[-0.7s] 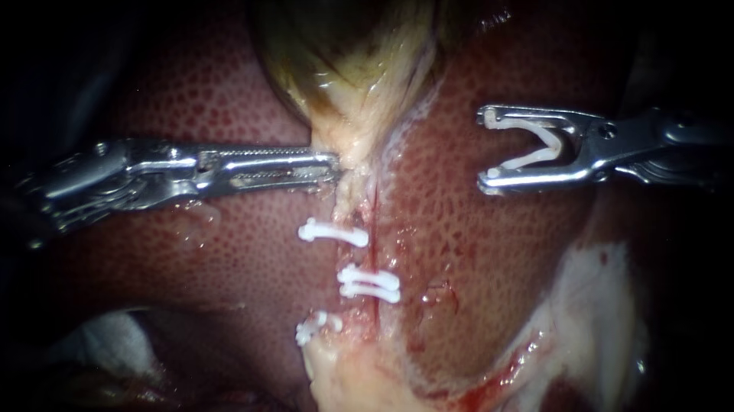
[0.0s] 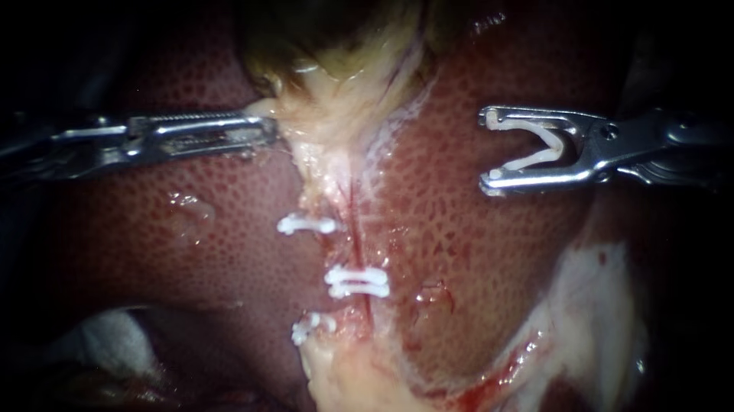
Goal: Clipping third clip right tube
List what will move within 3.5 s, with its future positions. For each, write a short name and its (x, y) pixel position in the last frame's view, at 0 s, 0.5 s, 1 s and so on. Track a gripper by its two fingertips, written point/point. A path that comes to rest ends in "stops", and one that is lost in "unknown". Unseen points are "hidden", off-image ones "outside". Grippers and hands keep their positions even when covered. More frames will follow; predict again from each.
white surgical clip: (528, 145) (480, 173) (432, 200) (388, 225) (364, 237) (339, 249) (331, 247) (326, 240)
left gripper: (273, 120)/(278, 133) (260, 114)/(265, 127) (247, 108)/(253, 121) (236, 103)/(243, 117) stops
right gripper: (481, 116)/(482, 187) (438, 144)/(435, 211) (395, 173)/(387, 235) (355, 198)/(345, 256) (329, 211)/(322, 268) (302, 224)/(298, 280) (298, 227)/(292, 276) (292, 233)/(285, 254)

